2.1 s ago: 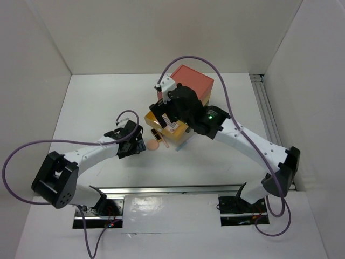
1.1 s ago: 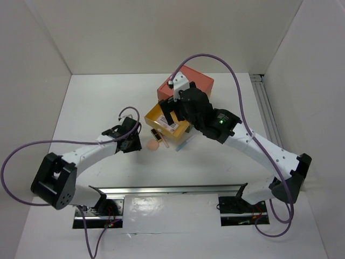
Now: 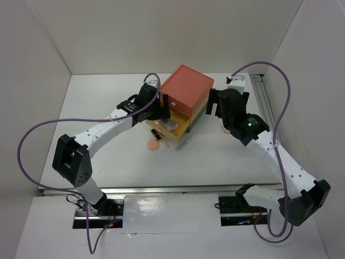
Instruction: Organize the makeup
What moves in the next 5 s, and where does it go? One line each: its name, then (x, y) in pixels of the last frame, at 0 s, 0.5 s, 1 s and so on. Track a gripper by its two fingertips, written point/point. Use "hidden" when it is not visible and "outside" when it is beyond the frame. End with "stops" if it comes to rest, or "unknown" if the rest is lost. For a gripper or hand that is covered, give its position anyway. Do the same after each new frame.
beige makeup sponge: (226, 128) (226, 128) (225, 127) (218, 121) (180, 116) (169, 113) (165, 110) stops
round peach powder puff: (153, 145) (153, 145) (153, 145) (153, 145) (153, 145) (153, 145) (153, 145) hidden (153, 136) (161, 117) (178, 117)
robot's left gripper: (154, 115)/(170, 114) (148, 115)/(165, 115) (132, 151)/(149, 150) (133, 151)/(150, 149) (135, 153)/(151, 151) (138, 153)/(154, 151) (141, 151)/(157, 150) (146, 146)/(154, 144) (147, 148)/(147, 148) (159, 116)/(160, 116) (158, 112)/(170, 111)
robot's right gripper: (212, 103)/(233, 106) (229, 118)/(245, 123) (218, 126)/(230, 127) (219, 120)/(220, 120) (180, 119)/(180, 118) (164, 128)/(178, 118) (184, 105)/(203, 98) (191, 105)/(210, 100) (193, 105)/(213, 100) (201, 102)/(221, 99) (210, 88)/(230, 87)

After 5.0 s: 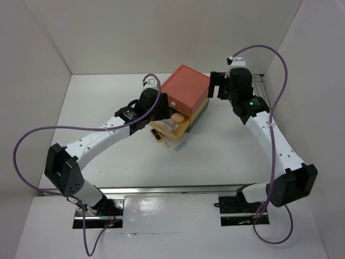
yellow drawer: (169, 120) (169, 120) (176, 114) (187, 104) stops
robot's left gripper: (158, 112)/(170, 111) (146, 138)/(152, 138) (158, 130)/(162, 130) (173, 112)/(178, 111) (163, 123)/(176, 124) (169, 119)/(177, 120) (172, 115)/(178, 116) (172, 116)/(178, 116) (173, 117)/(178, 117) (174, 119)/(177, 119) (163, 130)/(164, 130)
robot's right gripper: (210, 87)/(230, 87) (199, 74)/(213, 69) (194, 76)/(202, 71) (192, 76)/(199, 71) (195, 74)/(202, 70) (196, 74)/(202, 70) (196, 74)/(203, 70) (197, 75)/(204, 70) stops

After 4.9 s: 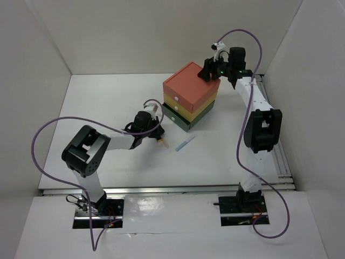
green drawer: (185, 113) (185, 113) (185, 112) (185, 112) (183, 114) (175, 120) (172, 122) stops
robot's left gripper: (164, 130)/(164, 130) (168, 121)/(173, 121) (170, 118)/(176, 118) (172, 118)/(175, 118) (169, 121)/(172, 121) (159, 131)/(161, 132) (155, 124)/(167, 125) (133, 127)/(149, 123) (124, 152)/(140, 147) (121, 154)/(138, 148) (121, 155)/(137, 149)
robot's right gripper: (198, 76)/(205, 72) (199, 76)/(206, 72) (199, 76)/(206, 72) (199, 76)/(206, 72) (199, 76)/(206, 72) (199, 76)/(207, 73) (203, 73)/(218, 68) (215, 79)/(234, 81) (191, 155)/(206, 156) (180, 143)/(190, 145) (182, 142)/(189, 144)

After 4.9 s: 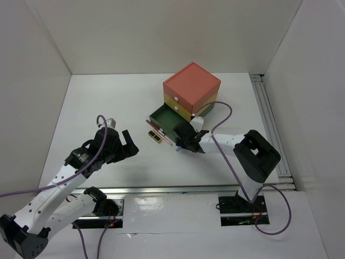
light blue makeup stick: (185, 143) (188, 146) hidden hidden hidden (169, 129) hidden hidden hidden hidden hidden
black and gold lipstick: (155, 137) (155, 137) (155, 137) (155, 137) (155, 137) (155, 137) (154, 139) (150, 142) hidden (166, 123) (166, 123)
robot's left gripper: (121, 155)/(137, 149) (120, 155)/(137, 149) (122, 155)/(138, 148) (123, 155)/(140, 148) (129, 153)/(144, 144) (143, 140)/(156, 132) (147, 142)/(158, 135) (148, 143)/(152, 140) (160, 115)/(165, 112) (163, 118)/(172, 114) (141, 120)/(156, 112)
robot's right gripper: (180, 142)/(190, 144) (188, 142)/(188, 142) (178, 132)/(178, 132) (169, 122)/(170, 121) (162, 116)/(170, 108) (184, 107)/(198, 102) (191, 107)/(205, 103) (196, 107)/(210, 103) (200, 108)/(215, 105) (198, 109)/(215, 105) (167, 129)/(181, 117)

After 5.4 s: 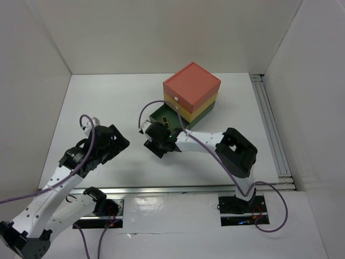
peach makeup stick: hidden hidden hidden (161, 138) hidden (174, 126) stops
red lip gloss tube: hidden hidden hidden hidden hidden (155, 128) (155, 128) (155, 128) (154, 129) (155, 127) (162, 121)
robot's left gripper: (113, 153)/(128, 142) (112, 156)/(127, 145) (112, 155)/(128, 143) (112, 153)/(127, 142) (113, 153)/(128, 142) (125, 147)/(139, 137) (141, 139)/(151, 130) (148, 136)/(157, 127) (150, 133)/(157, 126) (149, 136)/(150, 134) (154, 117)/(156, 115)
robot's right gripper: (158, 153)/(164, 144) (158, 145)/(164, 137) (158, 142)/(164, 136) (160, 143)/(164, 139) (162, 141)/(162, 141) (171, 118)/(174, 116) (168, 117)/(178, 111) (171, 106)/(182, 100) (174, 107)/(185, 101) (175, 107)/(187, 101) (188, 101)/(201, 97)

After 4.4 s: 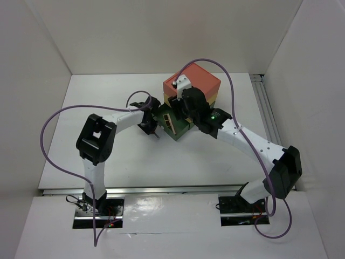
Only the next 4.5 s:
green drawer: (173, 121) (173, 121) (173, 121) (173, 121) (173, 121) (179, 116) (186, 110) stops
red lip gloss tube: (153, 129) (160, 123) (167, 116) (176, 122) hidden hidden hidden hidden hidden hidden
robot's left gripper: (151, 133)/(153, 131) (147, 130)/(149, 129) (165, 111)/(167, 110) (167, 117)/(175, 113) (160, 128)/(160, 128) (165, 133)/(165, 133) (172, 121)/(173, 121) (172, 123)/(177, 121) (138, 124)/(154, 116) (114, 123)/(132, 114)
robot's right gripper: (175, 108)/(186, 102) (180, 104)/(192, 99) (202, 93)/(218, 91) (214, 79)/(233, 79) (204, 74)/(217, 68) (201, 74)/(205, 71) (201, 74)/(205, 70) (201, 74)/(205, 70) (204, 57)/(220, 53) (233, 100)/(251, 106)

